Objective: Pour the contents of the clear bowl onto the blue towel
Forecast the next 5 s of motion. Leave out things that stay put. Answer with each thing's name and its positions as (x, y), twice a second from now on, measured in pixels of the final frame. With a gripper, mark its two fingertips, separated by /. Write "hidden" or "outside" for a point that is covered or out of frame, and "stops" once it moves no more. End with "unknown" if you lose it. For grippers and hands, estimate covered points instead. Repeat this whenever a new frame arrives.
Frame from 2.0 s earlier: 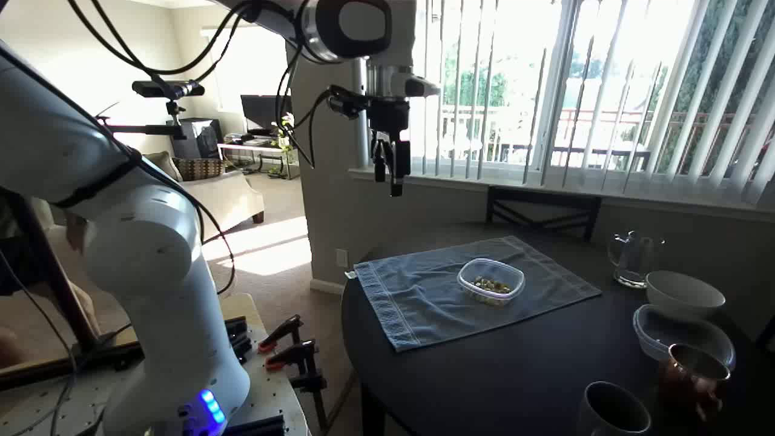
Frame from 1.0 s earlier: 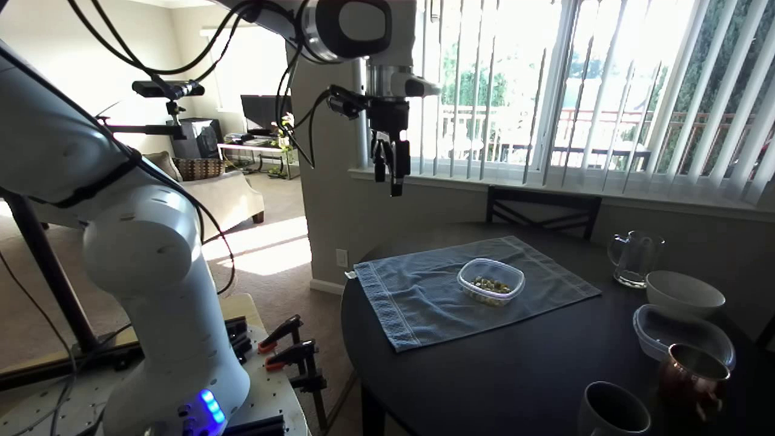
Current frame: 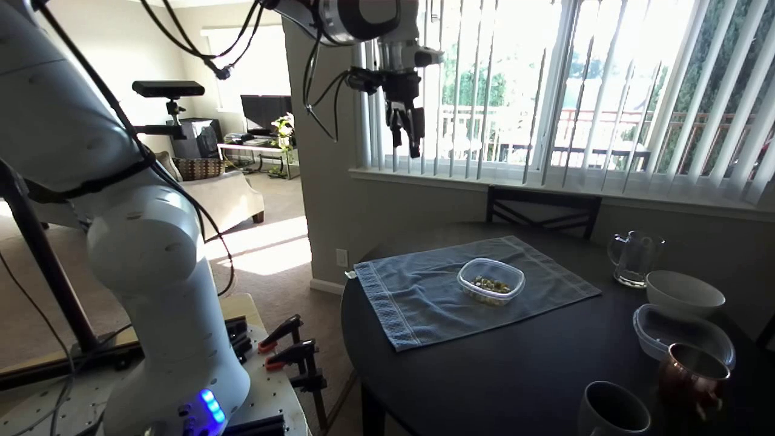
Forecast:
gripper: (415, 158)/(399, 148) (427, 170)/(417, 161) (424, 216)/(417, 212) (431, 219)/(424, 216) (431, 219)/(424, 216) (445, 235)/(432, 230) (464, 248)/(446, 241) (456, 261)/(437, 253) (480, 280)/(457, 274) (491, 285)/(467, 279) (480, 277)/(467, 274)

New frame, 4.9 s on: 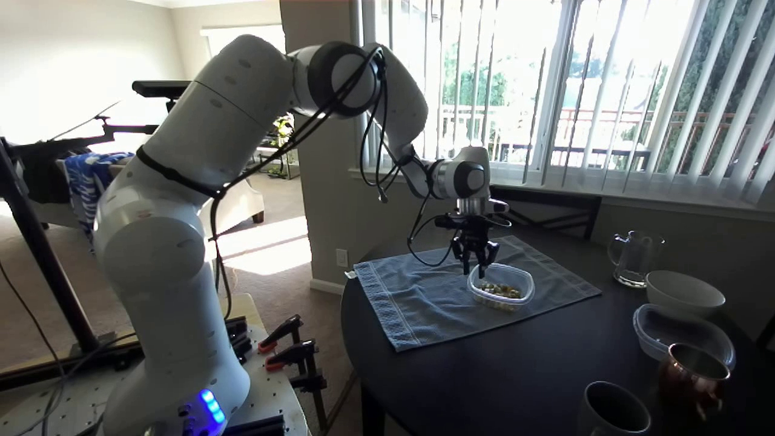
clear plastic bowl: (501, 287) (501, 287) (501, 287) (500, 286) (499, 289) (497, 284) (490, 269) (472, 246) (436, 233) (407, 237) (395, 229)
pile of gold wrapped candies: (499, 294) (499, 294) (499, 294) (498, 293) (496, 296) (494, 292) (487, 278) (469, 256) (435, 245) (417, 264) (419, 286)
gripper: (482, 278)/(467, 275) (472, 277)/(460, 274) (475, 276)/(451, 270) (473, 283)/(452, 277) (469, 284)/(461, 282) (469, 281)/(467, 281) (467, 254)/(465, 253) (458, 221)/(457, 219) (431, 204)/(430, 202) (410, 213)/(410, 211) (411, 196)/(411, 194)

